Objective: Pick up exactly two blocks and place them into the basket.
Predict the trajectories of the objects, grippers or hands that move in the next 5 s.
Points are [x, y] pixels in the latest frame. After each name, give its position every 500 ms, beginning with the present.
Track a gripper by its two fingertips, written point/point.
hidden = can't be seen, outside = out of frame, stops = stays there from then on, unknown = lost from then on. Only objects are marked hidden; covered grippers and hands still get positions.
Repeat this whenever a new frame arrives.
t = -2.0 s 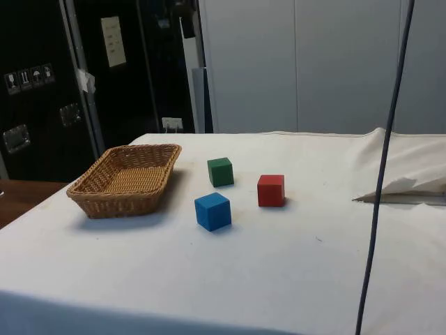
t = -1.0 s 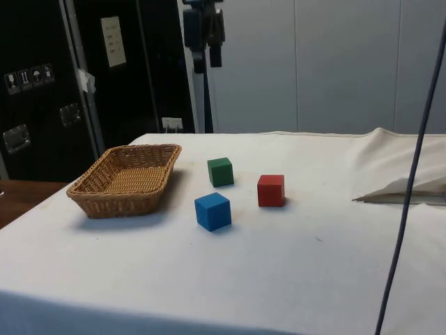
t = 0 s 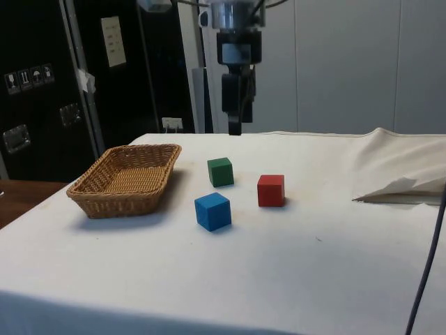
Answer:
red block: [271, 191] [271, 191] [271, 191] [271, 191] [271, 190] [271, 190] [262, 182] [243, 160] [220, 139] [190, 131] [160, 133]
black two-finger gripper: [235, 134]/[247, 121] [245, 154]/[257, 138] [254, 172]/[266, 154] [262, 184]/[272, 164] [264, 188]/[272, 171] [266, 193]/[272, 178] [257, 187]/[264, 172] [238, 165]/[245, 152] [213, 144]/[222, 132] [183, 135]/[193, 124] [152, 138]/[164, 126]

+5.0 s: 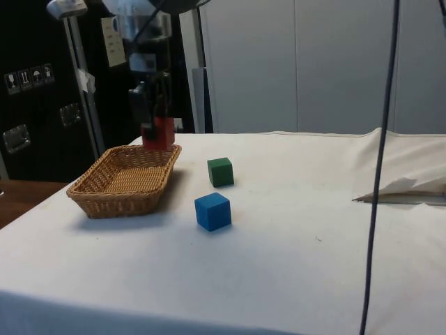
red block: [158, 133] [136, 149] [118, 168] [114, 183] [110, 186] [107, 187] stops
black two-finger gripper: [150, 138]/[162, 126] [128, 155]/[141, 142] [109, 175]/[122, 160] [105, 191]/[119, 175] [101, 192]/[115, 175] [97, 184]/[114, 166] [94, 178]/[115, 158] [101, 161]/[124, 143] [119, 153]/[139, 135] [144, 147]/[161, 130] [167, 144]/[181, 128]

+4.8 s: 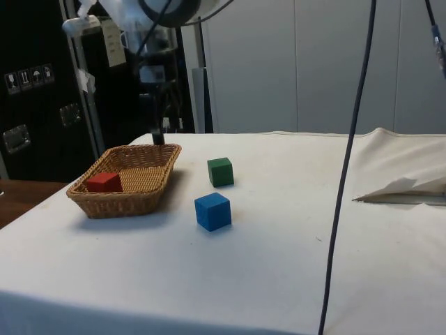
green block: [220, 172] [220, 172] [220, 172] [220, 172] [220, 172] [220, 172] [220, 173] [209, 156] [192, 135] [171, 126] [152, 125]
black two-finger gripper: [159, 144]/[175, 128] [176, 144]/[188, 128] [194, 150]/[203, 134] [207, 162]/[215, 147] [214, 171]/[219, 157] [217, 176]/[221, 161] [217, 177]/[221, 165] [207, 159]/[211, 149] [190, 138]/[194, 128] [168, 129]/[174, 120] [147, 128]/[155, 118]

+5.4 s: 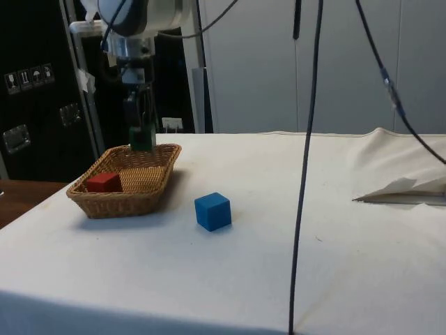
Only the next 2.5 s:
green block: [143, 137] [144, 158] [148, 167] stops
black two-finger gripper: [138, 141]/[147, 131] [139, 163]/[149, 151] [139, 169]/[151, 156] [137, 169]/[152, 153] [140, 156]/[157, 141] [150, 144]/[164, 130]

